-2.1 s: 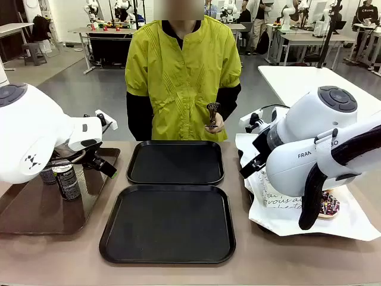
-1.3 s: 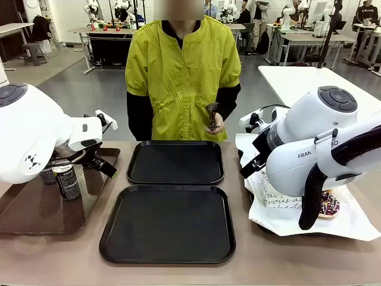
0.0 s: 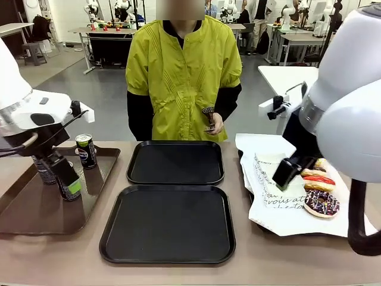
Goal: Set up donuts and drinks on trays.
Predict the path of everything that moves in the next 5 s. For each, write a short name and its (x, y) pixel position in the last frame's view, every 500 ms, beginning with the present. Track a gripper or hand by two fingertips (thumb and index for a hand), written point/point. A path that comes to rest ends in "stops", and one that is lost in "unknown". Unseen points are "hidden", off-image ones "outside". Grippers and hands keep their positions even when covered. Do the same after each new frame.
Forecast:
yellow-iced donut: (307, 161) (307, 161) (307, 161) (307, 161) (307, 161) (307, 158) (303, 144) (295, 113) (286, 106) (261, 107) (226, 114)
white paper holder with script: (273, 163) (273, 163) (273, 163) (273, 163) (273, 163) (273, 163) (273, 163) (273, 163) (273, 160) (253, 153) (221, 145)
metal tongs: (210, 120) (211, 119) (224, 117) (271, 120) (319, 129) (329, 131) (321, 124) (299, 109) (292, 105) (273, 105) (245, 107)
hand on the left: outside outside outside outside outside outside (187, 125)/(185, 132) (257, 147)/(259, 157) (257, 151)/(261, 160) (239, 146)/(242, 154) (208, 135)/(209, 143)
hand on the right: (215, 122)/(207, 131) (217, 122)/(209, 131) (230, 118)/(225, 128) (275, 114)/(280, 125) (321, 122)/(329, 134) (329, 124)/(338, 133) (321, 118)/(330, 126) (299, 103)/(310, 113) (295, 101)/(302, 112) (278, 102)/(283, 112) (252, 103)/(257, 113)
robot's left gripper: (80, 188)/(61, 170) (74, 192)/(55, 174) (71, 166)/(57, 165) (10, 139)/(17, 161) outside outside outside outside (17, 110)/outside (69, 131)/(32, 134) (84, 152)/(51, 151)
robot's right gripper: (304, 165)/(278, 184) (311, 172)/(284, 191) (312, 167)/(288, 168) (359, 162)/(354, 136) outside outside outside stops

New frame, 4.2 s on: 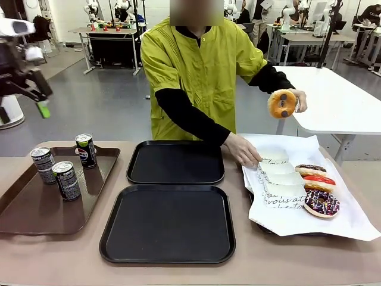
yellow-iced donut: (282, 104) (247, 110) (212, 116) (177, 123) (180, 164) (195, 201) (206, 231) stops
white paper holder with script: (273, 159) (240, 150) (208, 142) (176, 133) (181, 181) (197, 214) (209, 239) stops
metal tongs: (289, 104) (262, 106) (234, 108) (206, 110) (249, 107) (249, 107) (249, 107) (241, 106) (234, 111) (238, 114) (265, 122)
hand on the left: (258, 153)/(262, 161) (227, 141)/(229, 150) (196, 130)/(195, 139) (165, 119)/(162, 128) (165, 161)/(163, 175) (178, 196)/(179, 215) (188, 221)/(188, 244) (176, 151)/(172, 164) (135, 139)/(131, 144) outside outside
hand on the right: (293, 101)/(299, 111) (268, 102)/(273, 112) (242, 103)/(247, 113) (216, 105)/(221, 114) (243, 105)/(244, 120) (243, 105)/(245, 120) (242, 104)/(245, 119) (236, 104)/(238, 119) (230, 107)/(230, 123) (235, 110)/(238, 124) (262, 117)/(268, 132)
robot's left gripper: (44, 117)/(5, 124) (80, 143)/(45, 143) (79, 156)/(47, 153) (74, 158)/(43, 155) (77, 157)/(45, 155) (75, 166)/(41, 166) (77, 166)/(43, 168) (82, 171)/(49, 174) (83, 177)/(51, 179) (83, 179)/(53, 181) (80, 182)/(57, 183)

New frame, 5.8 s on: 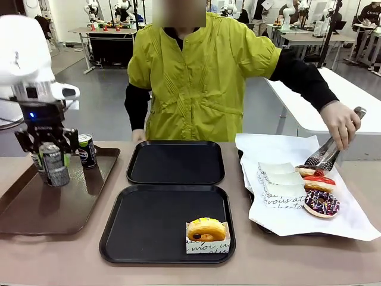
chocolate-iced donut: (310, 172) (309, 168) (307, 153) (306, 134) (288, 119) (231, 119) (186, 135) (186, 153) (205, 191) (207, 199) (205, 199)
white paper holder with script: (277, 173) (277, 173) (277, 172) (278, 171) (255, 160) (212, 147) (185, 148) (186, 163) (204, 198) (205, 205) (205, 205)
black Pepsi can: (55, 165) (43, 147) (64, 141) (101, 131) (124, 131) (93, 148) (30, 167) (29, 169) (33, 168) (62, 164) (110, 163)
metal tongs: (333, 142) (332, 139) (325, 129) (319, 116) (302, 108) (255, 108) (214, 117) (229, 97) (265, 81) (262, 81) (247, 84)
hand on the left: (145, 139)/(140, 145) (174, 126)/(172, 133) (214, 145)/(214, 154) (251, 156)/(251, 165) (250, 147)/(246, 156) (199, 132)/(200, 143) (173, 132)/(173, 142) (172, 146)/(173, 160) (188, 182)/(192, 197) (179, 171)/(182, 183) (154, 119)/(151, 125)
hand on the right: (332, 135)/(341, 150) (331, 132)/(340, 144) (323, 122)/(334, 131) (315, 109)/(328, 115) (301, 103)/(312, 108) (260, 104)/(267, 110) (218, 113)/(222, 119) (239, 95)/(245, 107) (258, 84)/(270, 94) (255, 85)/(265, 96) (240, 88)/(250, 102)
robot's left gripper: (69, 169)/(46, 169) (56, 147)/(31, 147) (70, 144)/(46, 143) (115, 129)/(95, 127) (141, 131)/(124, 128) (90, 153)/(69, 149) (43, 171)/(22, 163) (43, 172)/(21, 164) (43, 173)/(22, 164) (73, 165)/(53, 158) (122, 167)/(105, 159)

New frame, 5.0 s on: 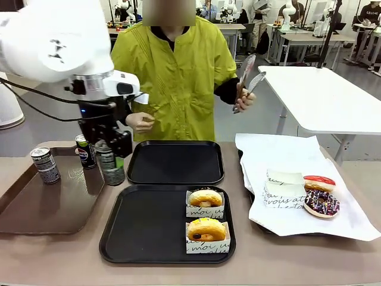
red-iced donut: (318, 184) (318, 184) (318, 184) (318, 184) (318, 183) (316, 178) (314, 169) (308, 123) (296, 100) (286, 88) (270, 84)
white paper holder with script: (285, 182) (285, 182) (285, 182) (285, 182) (285, 182) (284, 182) (283, 181) (283, 181) (283, 181) (281, 180) (246, 157)
black Pepsi can: (110, 163) (128, 166) (140, 175) (152, 183) (155, 185) stops
metal tongs: (247, 84) (237, 88) (265, 107) (314, 127) (339, 145) (339, 148) (333, 138) (307, 115) (289, 108) (277, 104) (268, 101)
hand on the left: (154, 119)/(151, 125) outside outside outside outside outside (152, 122)/(154, 127) (186, 120)/(188, 127) (231, 145)/(234, 154) (268, 170)/(270, 179) (235, 148)/(234, 155)
hand on the right: (240, 88)/(250, 102) (230, 91)/(240, 105) (261, 105)/(272, 115) (312, 121)/(325, 130) (335, 139)/(348, 151) (334, 141)/(346, 153) (331, 130)/(343, 138) (302, 110)/(310, 120) (285, 106)/(292, 113) (275, 106)/(281, 109) (267, 103)/(273, 109)
robot's left gripper: (122, 167)/(105, 159) (138, 171)/(122, 164) (144, 179)/(129, 171) (162, 188)/(147, 179) (164, 188)/(149, 178) (165, 176)/(142, 164) (149, 164)/(121, 154) (152, 167)/(124, 156) (138, 156)/(109, 149) (75, 148)/(44, 145) (59, 149)/(29, 149)

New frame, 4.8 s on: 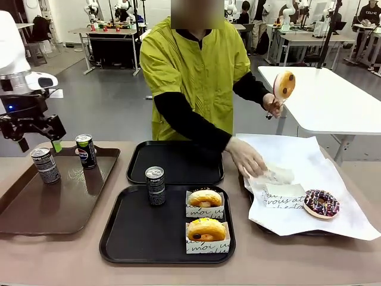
red-iced donut: (284, 85) (249, 82) (210, 96) (173, 111) (171, 120) (170, 123) (174, 130) (191, 152) (200, 163) stops
white paper holder with script: (275, 176) (201, 129) (173, 131) (171, 130) (171, 132) (172, 133) (177, 139) (193, 160) (201, 170) stops
black Pepsi can: (46, 166) (46, 166) (46, 166) (46, 166) (46, 166) (46, 166) (46, 166) (46, 166) (46, 166) (42, 160) (35, 150)
metal tongs: (276, 102) (256, 98) (223, 105) (205, 109) (201, 111) (218, 105) (237, 103) (245, 104) (244, 104) (240, 107) (236, 113)
hand on the left: (266, 168)/(263, 174) (188, 119)/(190, 127) (166, 119)/(164, 128) (162, 117)/(161, 126) (161, 117)/(160, 126) (161, 119)/(160, 127) (163, 126)/(165, 136) (179, 148)/(182, 159) (178, 139)/(178, 148) outside outside
hand on the right: (274, 104)/(280, 108) (258, 100)/(262, 111) (230, 102)/(232, 114) (212, 105)/(211, 111) (204, 105)/(206, 112) (218, 107)/(219, 117) (234, 106)/(236, 119) (240, 104)/(245, 117) (238, 103)/(244, 116) (234, 105)/(240, 118) (230, 108)/(236, 122)
robot's left gripper: (59, 152)/(27, 151) (58, 150)/(28, 150) (59, 146)/(29, 146) (55, 143)/(26, 144) (59, 151)/(31, 153) (60, 156)/(33, 158) (59, 160)/(31, 161) (60, 162)/(33, 163) (60, 167)/(37, 168) (56, 165)/(41, 166) (50, 149)/(33, 149)

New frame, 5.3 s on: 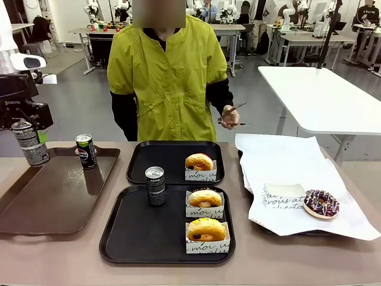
dark donut with sprinkles: (321, 204) (321, 204) (321, 202) (320, 201) (321, 192) (321, 155) (300, 120) (268, 101) (218, 104) (168, 107) (171, 113)
white paper holder with script: (285, 196) (285, 196) (284, 196) (283, 195) (283, 195) (282, 190) (278, 168) (258, 148) (214, 133) (170, 118) (171, 122)
black Pepsi can: (31, 144) (31, 146) (54, 140) (81, 133) (87, 131) (22, 146) (22, 147) (34, 143) (61, 132) (88, 122) (111, 125)
metal tongs: (234, 116) (265, 130) (284, 144) (300, 158) (313, 164) (308, 136) (291, 114) (266, 100) (232, 99) (198, 98) (207, 92)
hand on the left: outside outside outside outside (215, 145)/(215, 153) (256, 159)/(262, 172) (260, 154)/(262, 165) (244, 144)/(245, 154) (201, 126)/(202, 135) (157, 108)/(160, 116) (159, 113)/(161, 120)
hand on the right: (227, 110)/(233, 124) (255, 121)/(266, 130) (273, 134)/(285, 141) (289, 149)/(301, 153) (302, 156)/(314, 159) (300, 132)/(312, 137) (285, 110)/(295, 116) (263, 97)/(272, 104) (232, 98)/(240, 104) (201, 99)/(208, 104) (212, 97)/(215, 102)
robot's left gripper: (43, 143)/(25, 143) (44, 144)/(25, 145) (61, 139)/(44, 138) (93, 126)/(78, 122) (103, 132)/(90, 129) (32, 145)/(19, 145) (33, 146)/(21, 145) (33, 146)/(21, 145) (65, 134)/(52, 132) (98, 124)/(85, 120) (121, 129)/(109, 125)

